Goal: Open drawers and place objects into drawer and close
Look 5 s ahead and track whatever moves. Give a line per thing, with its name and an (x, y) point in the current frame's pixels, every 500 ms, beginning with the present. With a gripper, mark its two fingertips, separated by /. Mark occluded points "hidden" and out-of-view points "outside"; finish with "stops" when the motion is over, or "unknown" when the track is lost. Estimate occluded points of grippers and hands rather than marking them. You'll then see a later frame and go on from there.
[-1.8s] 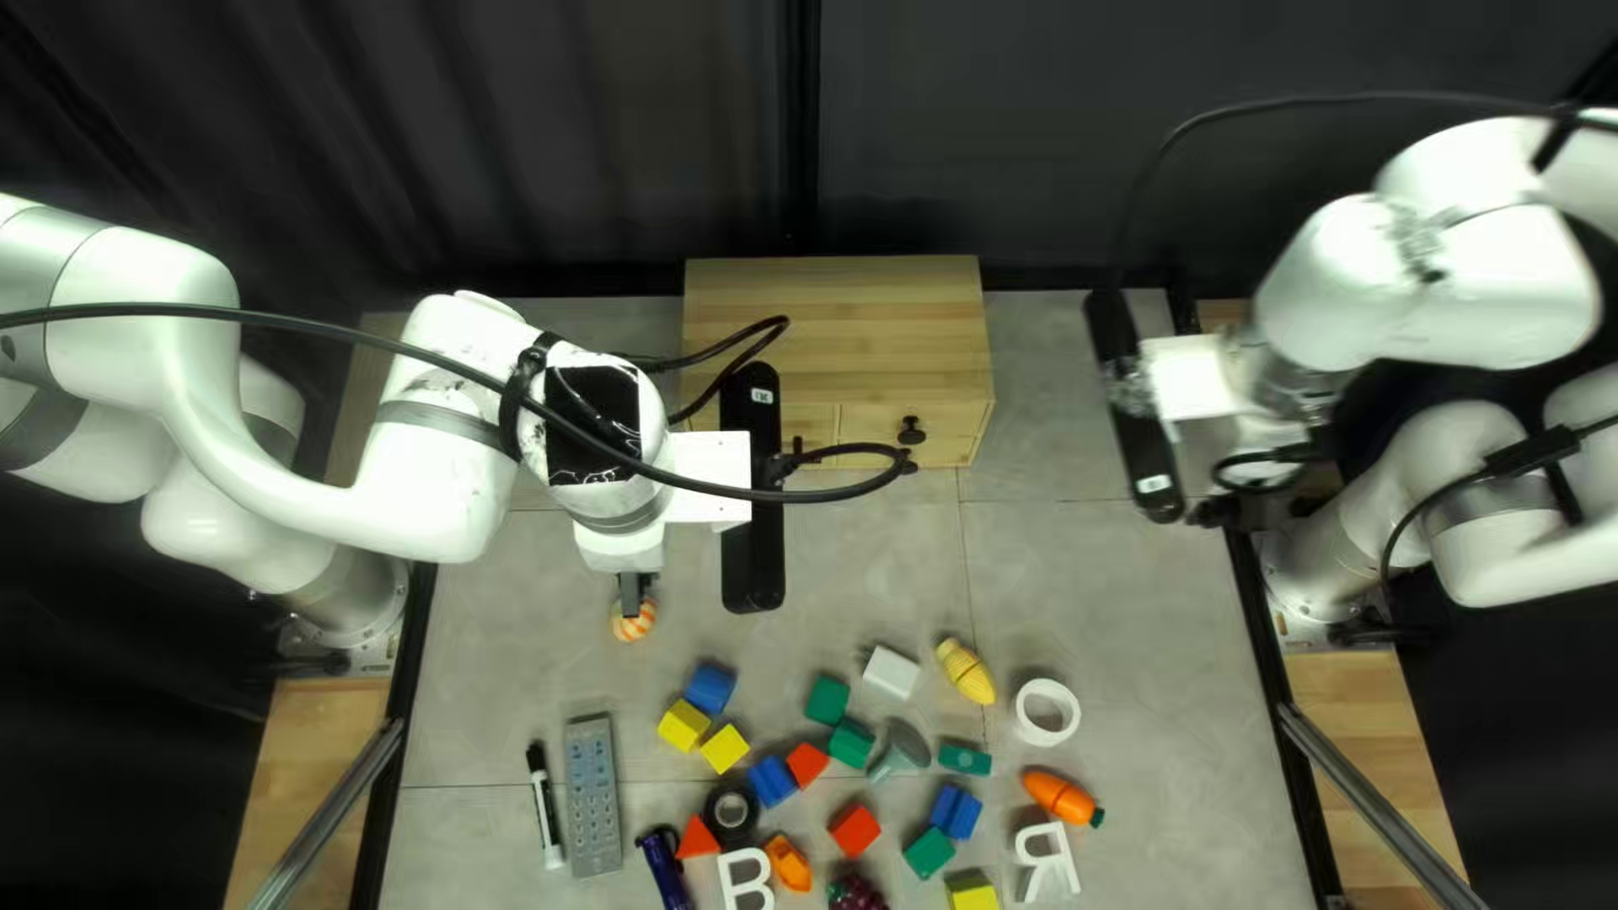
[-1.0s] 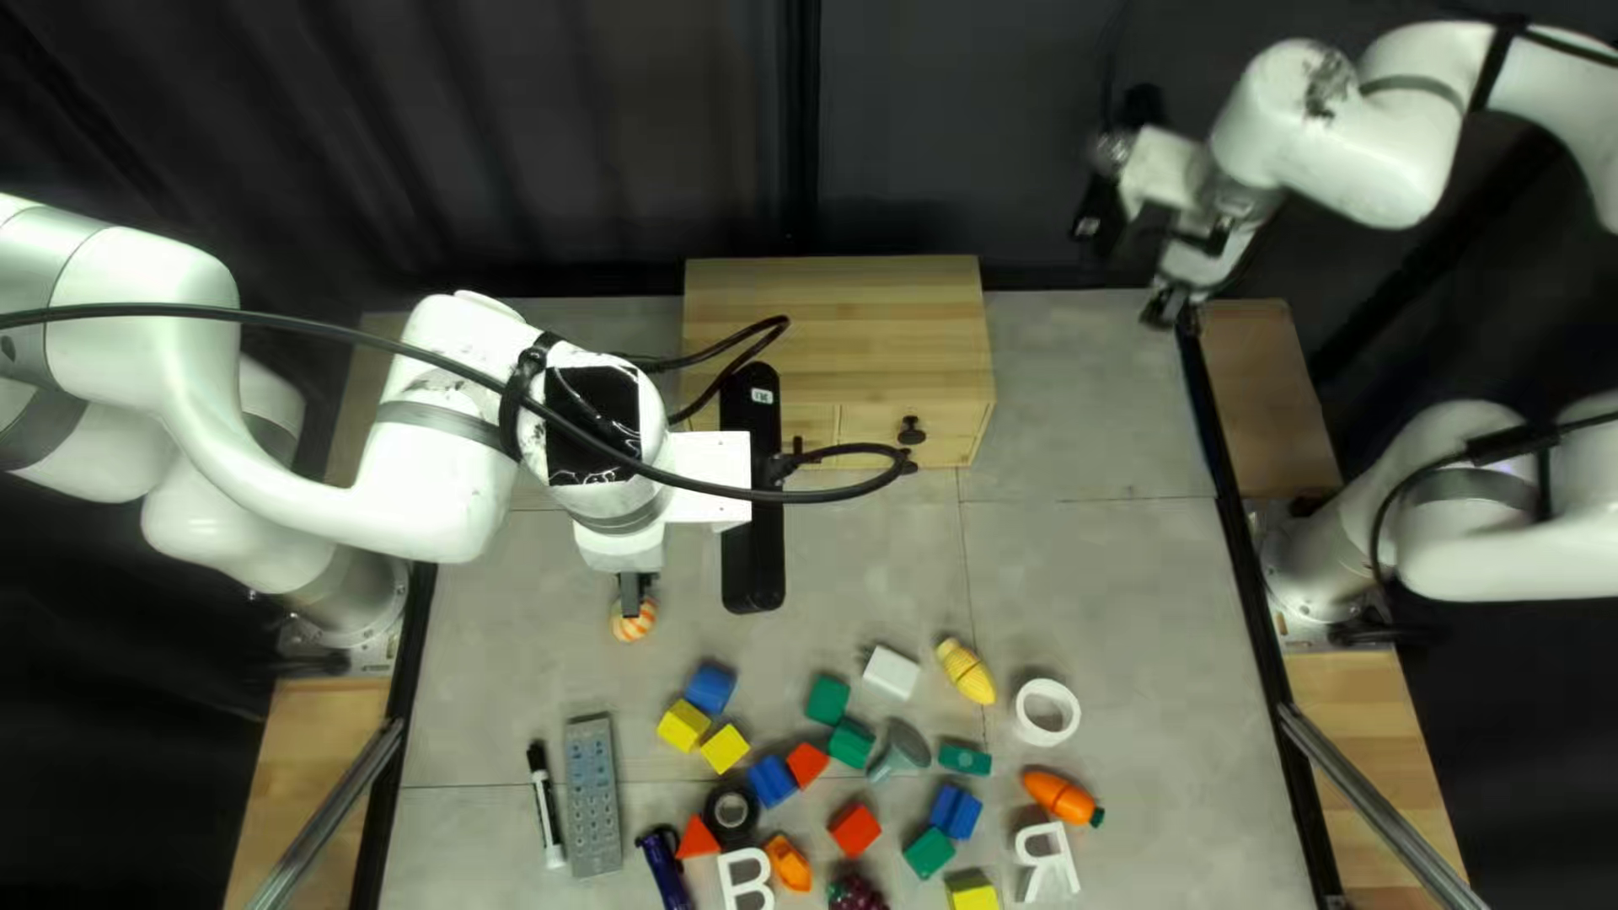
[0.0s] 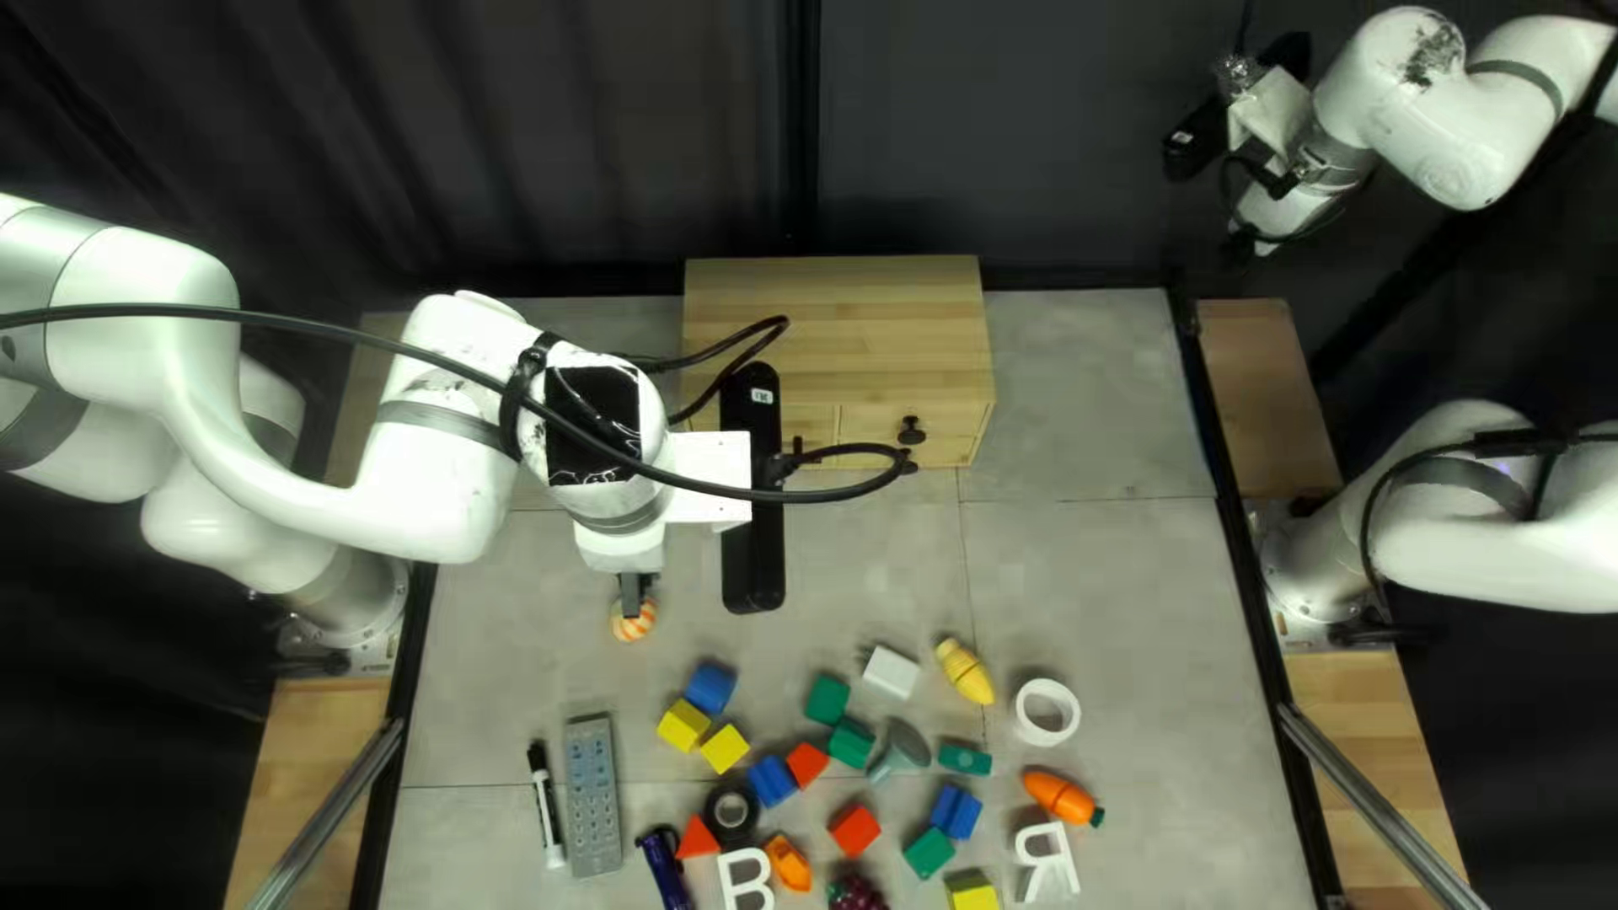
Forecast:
left gripper: (624, 614)/(637, 614) (670, 628)/(683, 628) (702, 643)/(714, 643) (711, 659)/(724, 659) (724, 605)/(737, 605) (738, 533)/(750, 533) (749, 474)/(762, 474) (754, 460)/(767, 460) (759, 445)/(771, 445) stops

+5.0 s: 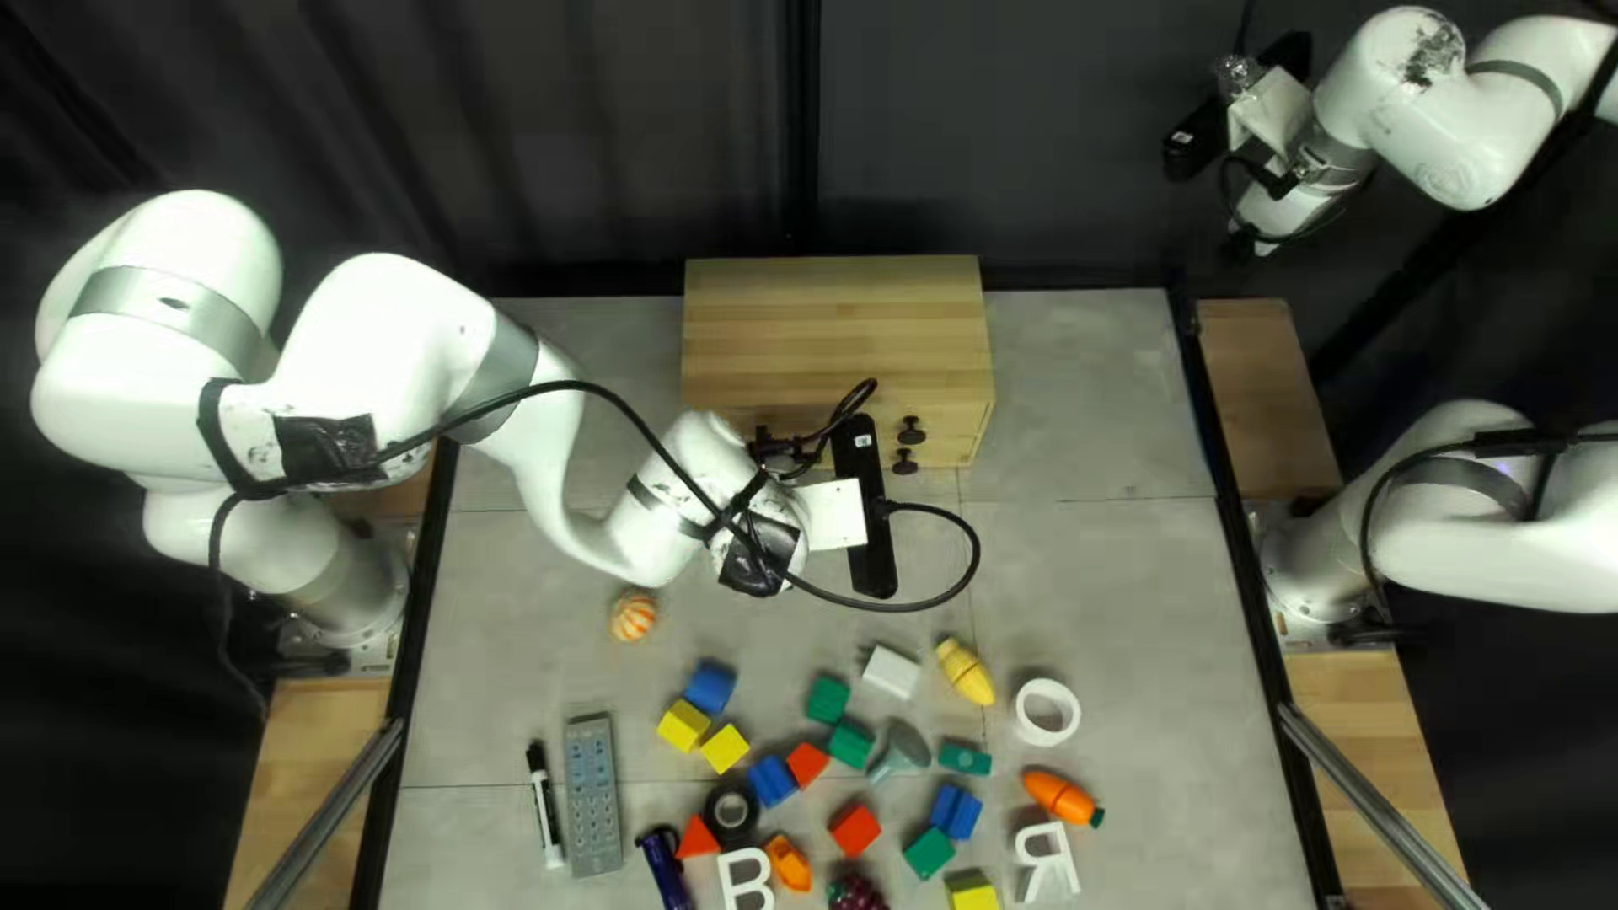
left gripper: (759, 442)/(771, 442) (759, 440)/(771, 440) (761, 437)/(774, 437) (759, 439)/(772, 439) (753, 460)/(766, 460) (752, 515)/(765, 515) (760, 637)/(773, 637) (764, 564)/(777, 562) (764, 530)/(779, 527) stops

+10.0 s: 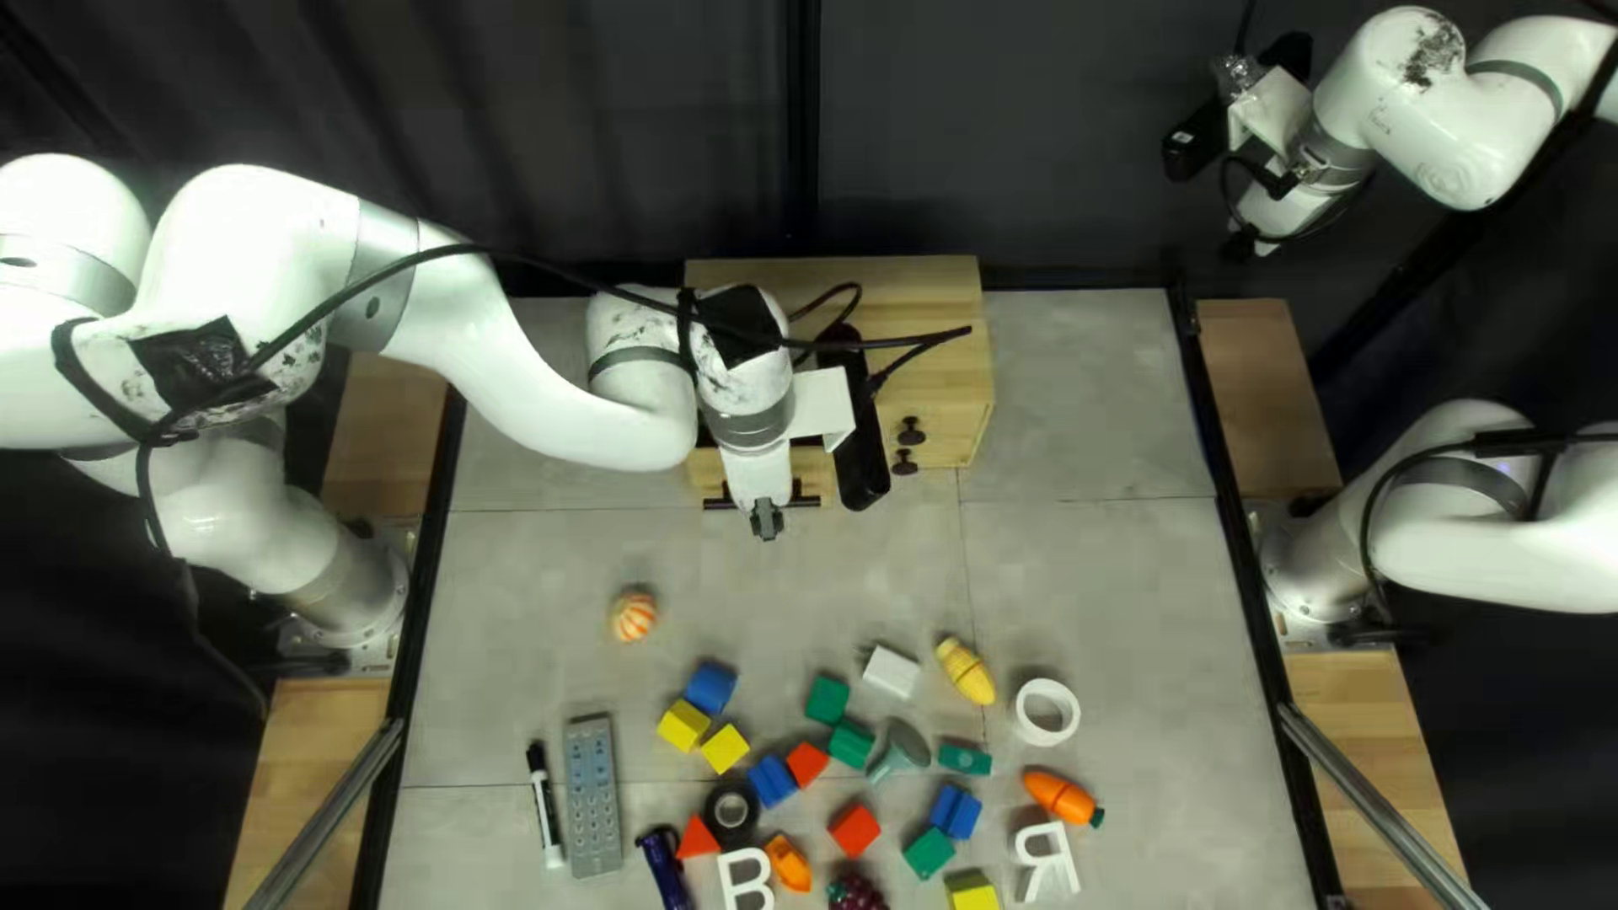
left gripper: (761, 538)/(774, 536) (761, 546)/(773, 544) (755, 553)/(768, 551) (751, 561)/(764, 558) (756, 551)/(769, 549) (756, 555)/(769, 553) (756, 559)/(769, 557) (756, 563)/(769, 561) (755, 572)/(768, 570) (754, 580)/(767, 579) (753, 588)/(766, 588)

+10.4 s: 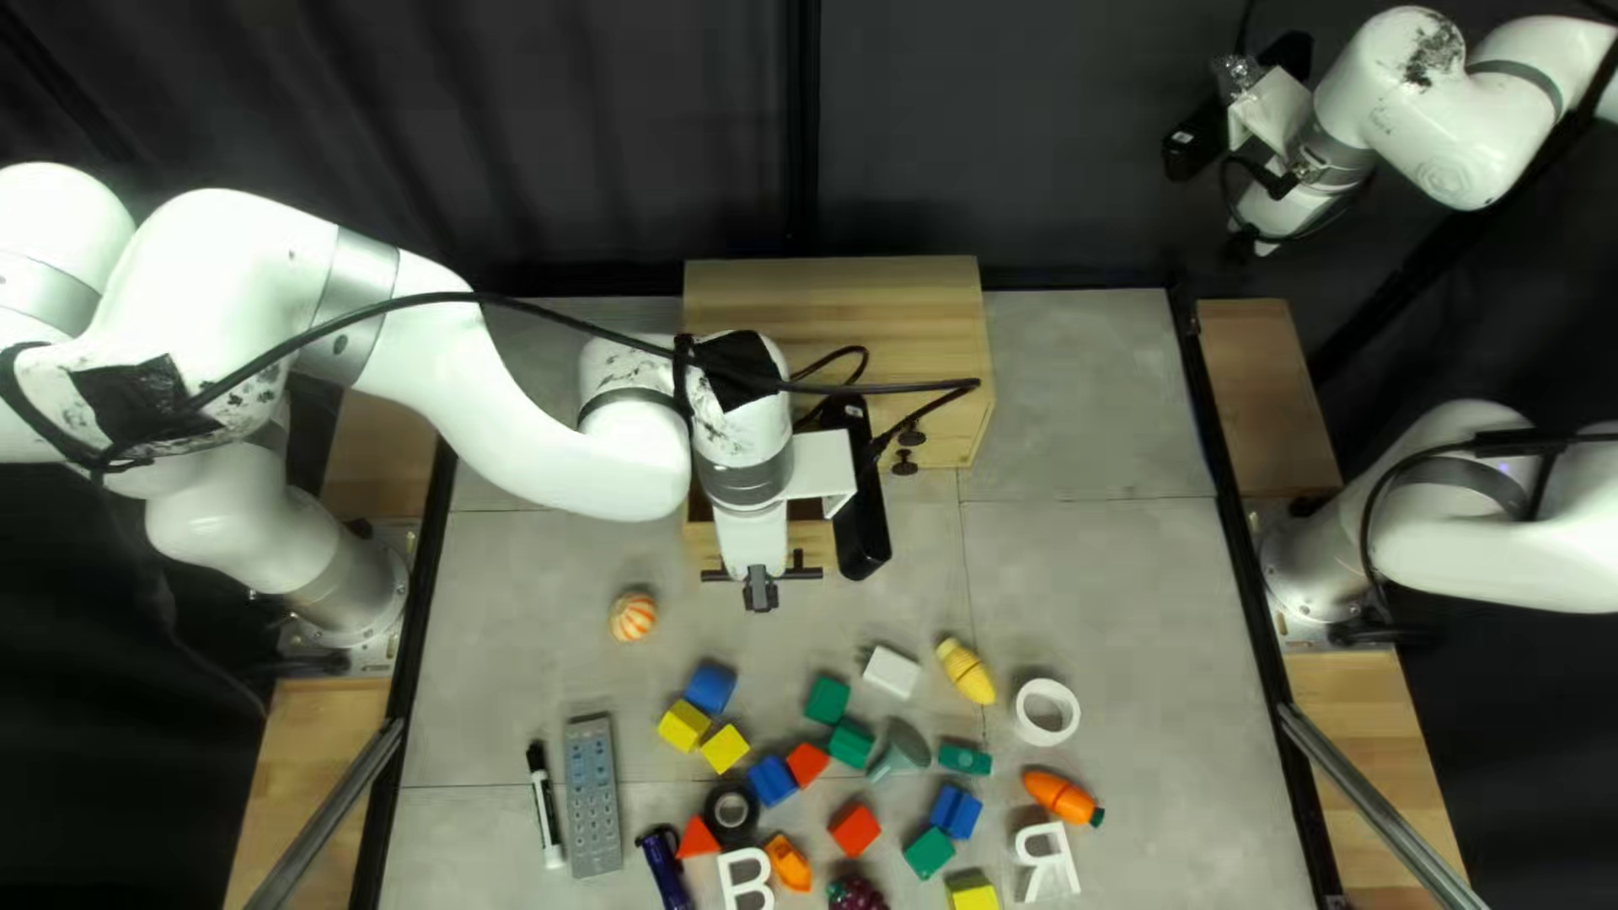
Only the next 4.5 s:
left gripper: (756, 609)/(769, 609) (753, 617)/(765, 616) (752, 622)/(765, 619) (756, 622)/(769, 619) (750, 621)/(762, 619) (731, 619)/(744, 619) (722, 619)/(735, 619) (723, 620)/(735, 620) (730, 626)/(742, 626) (736, 632)/(749, 632)

